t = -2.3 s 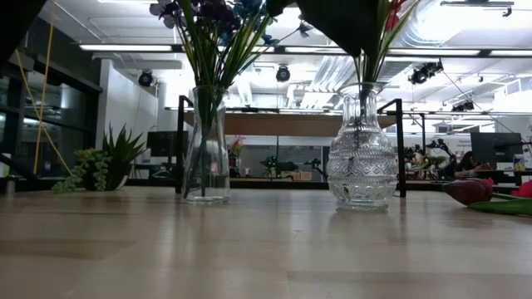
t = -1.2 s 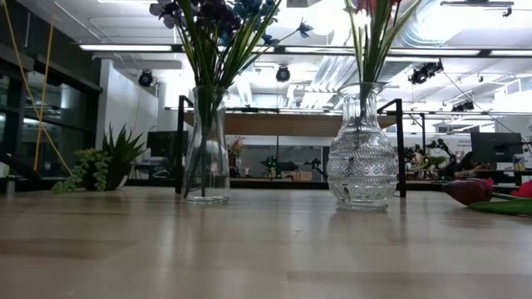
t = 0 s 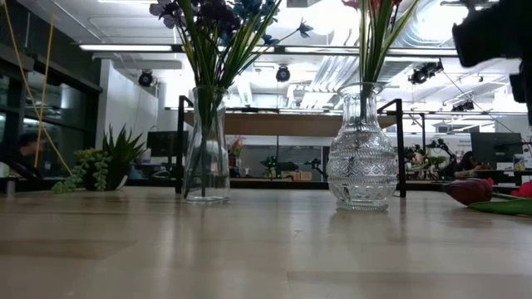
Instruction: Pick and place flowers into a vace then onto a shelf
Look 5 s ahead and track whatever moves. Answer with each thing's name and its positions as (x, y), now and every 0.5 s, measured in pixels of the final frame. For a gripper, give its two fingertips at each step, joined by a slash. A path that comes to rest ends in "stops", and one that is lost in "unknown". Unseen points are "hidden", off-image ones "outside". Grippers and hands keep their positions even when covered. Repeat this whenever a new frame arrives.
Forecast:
dark red tulip with green leaves: (485, 196) (485, 196) (485, 196) (485, 196) (486, 197) (489, 196) (497, 194) (508, 191) (519, 188) (522, 177) hidden
robot's right gripper: outside (506, 152)/(515, 161) (513, 198)/(523, 201) (510, 227)/(518, 225) (516, 225)/(519, 224) outside outside outside outside outside outside

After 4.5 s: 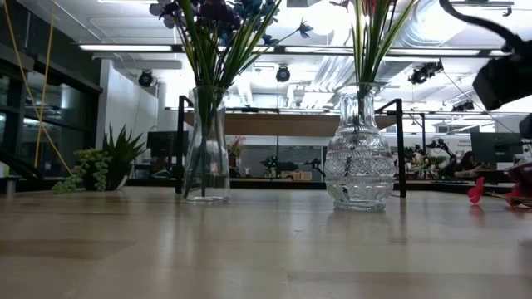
dark red tulip with green leaves: (522, 177) hidden hidden hidden (411, 12) hidden hidden hidden hidden hidden hidden

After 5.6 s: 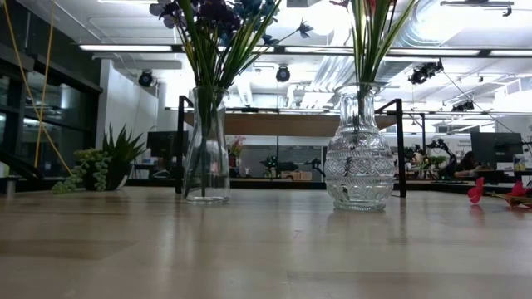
dark red tulip with green leaves: (355, 12) (339, 39) (345, 38) (352, 33) (350, 39) (351, 37) (336, 36) (338, 41) (338, 51) (347, 60) (352, 68)

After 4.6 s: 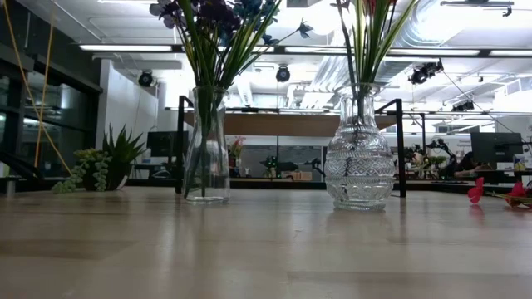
dark red tulip with green leaves: (349, 61) (353, 69) (352, 72) (345, 62) (339, 56) stops

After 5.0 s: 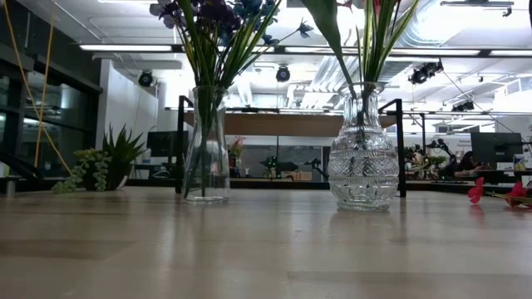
pink-red flower bunch: (509, 193) (509, 193) (508, 193) (507, 192) (505, 191) (501, 185) (505, 168) (485, 75) (454, 58) hidden hidden
robot's right gripper: outside outside outside outside outside outside outside outside (500, 8)/(500, 8) outside outside

